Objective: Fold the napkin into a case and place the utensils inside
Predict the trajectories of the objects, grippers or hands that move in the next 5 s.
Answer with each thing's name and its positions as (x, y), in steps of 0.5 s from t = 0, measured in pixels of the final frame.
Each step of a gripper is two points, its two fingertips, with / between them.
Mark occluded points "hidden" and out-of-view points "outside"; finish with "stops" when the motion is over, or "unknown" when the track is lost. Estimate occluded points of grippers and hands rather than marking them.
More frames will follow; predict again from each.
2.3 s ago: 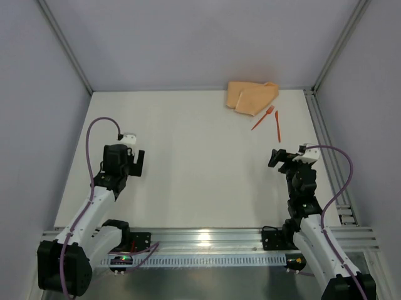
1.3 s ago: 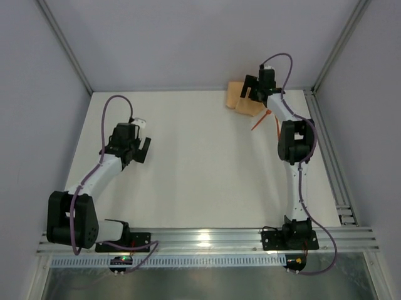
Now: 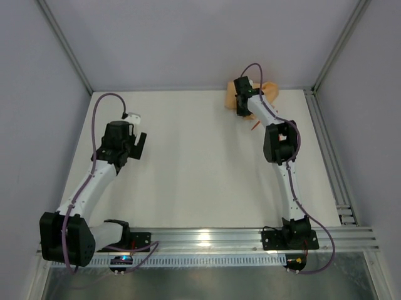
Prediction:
peach cloth napkin: (251, 99) (224, 112) (195, 153) (192, 179) (193, 178) (186, 147) (186, 149) (188, 168) (188, 160) (190, 150) (190, 150)
orange plastic fork: (263, 118) (264, 122) (265, 126) (265, 126) (265, 126) (265, 126) (265, 126) (265, 126) (265, 126) (265, 126) hidden
robot's left gripper: (112, 143)/(135, 149) (119, 142)/(141, 149) (125, 140)/(145, 151) (143, 183)/(151, 202) (144, 193)/(144, 193) (128, 149)/(128, 149) (79, 134)/(79, 135) (118, 114)/(119, 114) (140, 121)/(140, 121) (139, 105)/(142, 108) (129, 108)/(145, 118)
robot's right gripper: (244, 117)/(244, 117) (209, 101)/(209, 101) (210, 129)/(210, 129) (225, 151)/(225, 151) (225, 147)/(225, 147) (235, 122)/(235, 122) (277, 136)/(277, 136) (242, 108)/(242, 108) (223, 115)/(223, 115) (220, 97)/(232, 105) (243, 121)/(261, 124)

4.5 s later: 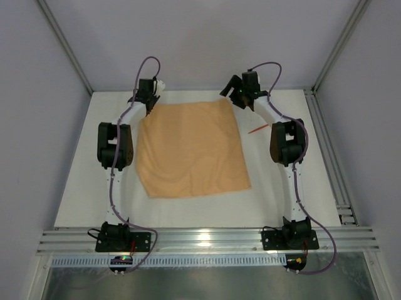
peach cloth napkin: (190, 150) (190, 150) (190, 150) (188, 149) (187, 146) (190, 138) (191, 146) (193, 153) stops
robot's left gripper: (137, 103)/(144, 108) (129, 111)/(144, 121) (146, 181)/(153, 200) (144, 181)/(152, 199) (145, 178)/(152, 189) (129, 166)/(138, 175) (122, 170)/(130, 180) (115, 177)/(124, 191) (131, 192)/(136, 209) (135, 193)/(136, 197) (132, 190)/(132, 190)
robot's right gripper: (221, 95)/(233, 103) (245, 127)/(262, 130) (244, 181)/(254, 182) (243, 181)/(243, 181) (239, 170)/(239, 170) (241, 160)/(241, 160) (242, 164)/(242, 164) (247, 181)/(247, 181) (247, 187)/(247, 187) stops

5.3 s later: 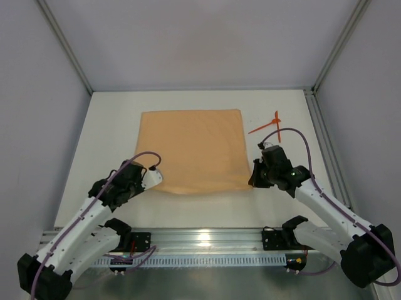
peach cloth napkin: (192, 152) (188, 162) (186, 160) (186, 158) (186, 157) (184, 156) (182, 154) stops
robot's left gripper: (127, 187)/(127, 187) (114, 192)/(114, 192) (121, 165)/(121, 165) (124, 159)/(124, 159) (129, 156)/(129, 156) (129, 146)/(129, 146) (128, 147)/(129, 147) (128, 147)/(129, 147) (128, 147)/(128, 147) (128, 146)/(128, 146) (126, 141)/(127, 141)
robot's right gripper: (250, 183)/(250, 183) (252, 194)/(252, 194) (244, 162)/(244, 162) (233, 147)/(234, 147) (231, 140)/(238, 142) (230, 130)/(240, 130) (236, 154)/(244, 147) (231, 148)/(234, 136) (233, 153)/(234, 145) (232, 144)/(232, 143) (229, 133)/(229, 133)

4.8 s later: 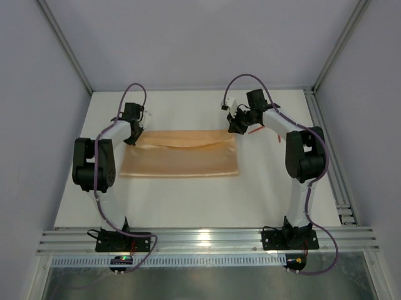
peach cloth napkin: (180, 154) (180, 153) (180, 153) (180, 152) (181, 152) (181, 152) (182, 153) (179, 157) (177, 167) (175, 170) (175, 170)
robot's left gripper: (127, 143)/(127, 143) (125, 140)/(128, 143) (125, 137)/(129, 140) (123, 132)/(128, 134) (126, 140)/(132, 141) (119, 162)/(126, 163) (125, 174)/(125, 174) (122, 177)/(122, 177) (116, 190)/(116, 191) (103, 154)/(111, 157) (119, 142)/(126, 145)
robot's right gripper: (229, 132)/(229, 132) (231, 132)/(231, 132) (231, 129)/(231, 129) (231, 128)/(231, 128) (228, 129)/(233, 127) (236, 132)/(249, 133) (234, 162)/(245, 164) (232, 170)/(232, 170) (227, 188)/(231, 189) (227, 145)/(235, 145) (225, 150)/(232, 151)

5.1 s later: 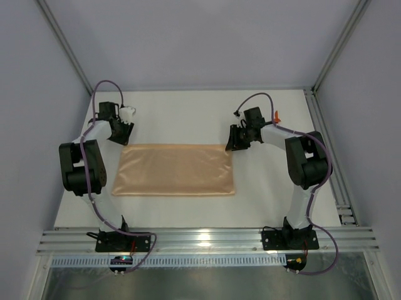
robot's left gripper: (121, 141)/(128, 143) (123, 148)/(128, 150) (122, 147)/(128, 149) (121, 148)/(128, 150) (125, 149)/(126, 149) (124, 147)/(124, 147) (121, 144)/(121, 144) (123, 146)/(123, 146) (114, 143)/(124, 146) (129, 178)/(132, 180) (122, 185)/(125, 187)
robot's right gripper: (226, 150)/(231, 150) (227, 149)/(230, 149) (227, 149)/(229, 149) (228, 149)/(229, 149) (228, 149)/(229, 149) (229, 149)/(229, 149) (227, 142)/(227, 142) (229, 146)/(229, 146) (232, 142)/(239, 142) (200, 179)/(200, 179) (207, 192)/(207, 192)

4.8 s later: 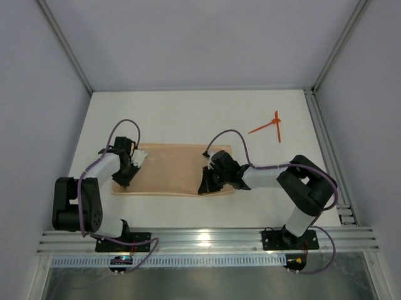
peach cloth napkin: (174, 170) (176, 170) (176, 171) (176, 171) (176, 171) (180, 172) (186, 172) (191, 172) (182, 172) (173, 172) (167, 173)
robot's left gripper: (123, 185)/(126, 187) (122, 185)/(125, 187) (121, 185)/(125, 187) (121, 183)/(126, 186) (119, 184)/(124, 187) (119, 185)/(125, 188) (129, 165)/(134, 168) (134, 160)/(138, 161) (137, 160)/(139, 161) stops
robot's right gripper: (200, 192)/(200, 192) (219, 192)/(219, 192) (242, 186)/(246, 187) (235, 188)/(242, 192) (228, 192)/(233, 194) (234, 193)/(234, 193) (247, 181)/(247, 181) (251, 182)/(251, 182) (219, 172)/(219, 172) (169, 180)/(169, 180) (153, 186)/(153, 186)

